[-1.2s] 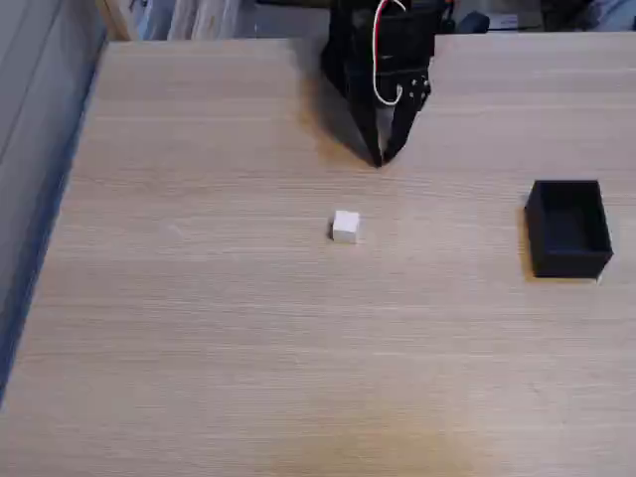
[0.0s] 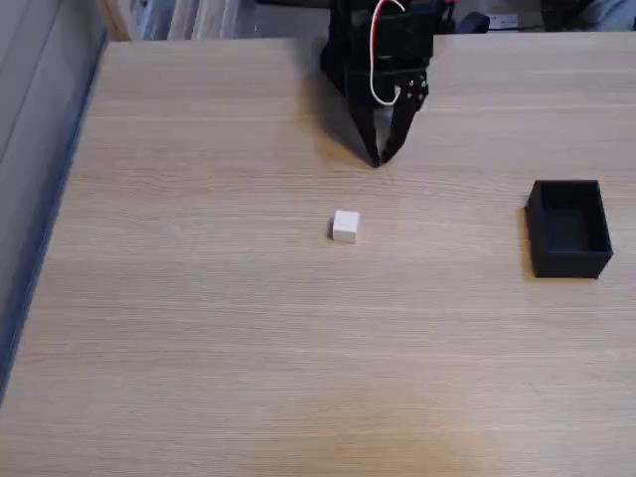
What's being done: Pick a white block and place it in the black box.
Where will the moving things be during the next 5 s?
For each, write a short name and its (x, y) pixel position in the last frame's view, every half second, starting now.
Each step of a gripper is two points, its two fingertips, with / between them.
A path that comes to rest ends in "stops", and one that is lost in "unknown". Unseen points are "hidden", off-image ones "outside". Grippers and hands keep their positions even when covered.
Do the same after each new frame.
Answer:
white block: (346, 227) (346, 227) (346, 227) (346, 227) (346, 227) (346, 227) (346, 227) (336, 223) (347, 215) (467, 159) (550, 166)
gripper: (380, 162)/(380, 162) (376, 163)/(376, 163) (369, 160)/(369, 160) (366, 154)/(367, 154) (340, 171)/(376, 177) (329, 194)/(371, 202) (327, 221)/(370, 230) (327, 225)/(344, 228) (339, 213)/(356, 215) (458, 160)/(476, 156) (536, 172)/(553, 164)

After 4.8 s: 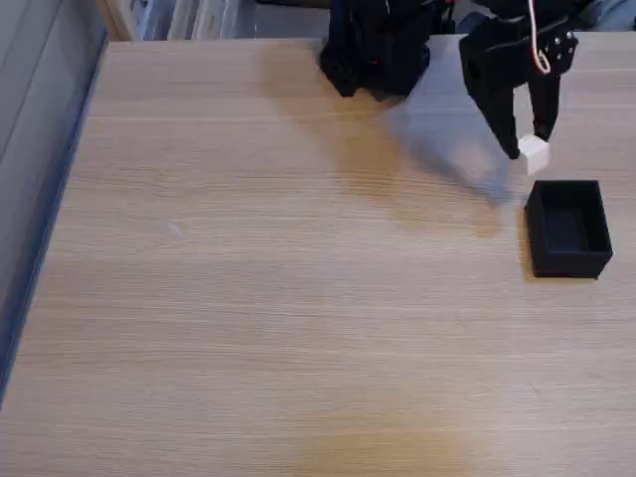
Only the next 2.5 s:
white block: (534, 154) (575, 185) (569, 214) stops
gripper: (517, 159)/(533, 152) (565, 189)/(582, 182) (568, 201)/(601, 186) (497, 179)/(497, 179) (383, 163)/(383, 163) (377, 163)/(377, 163)

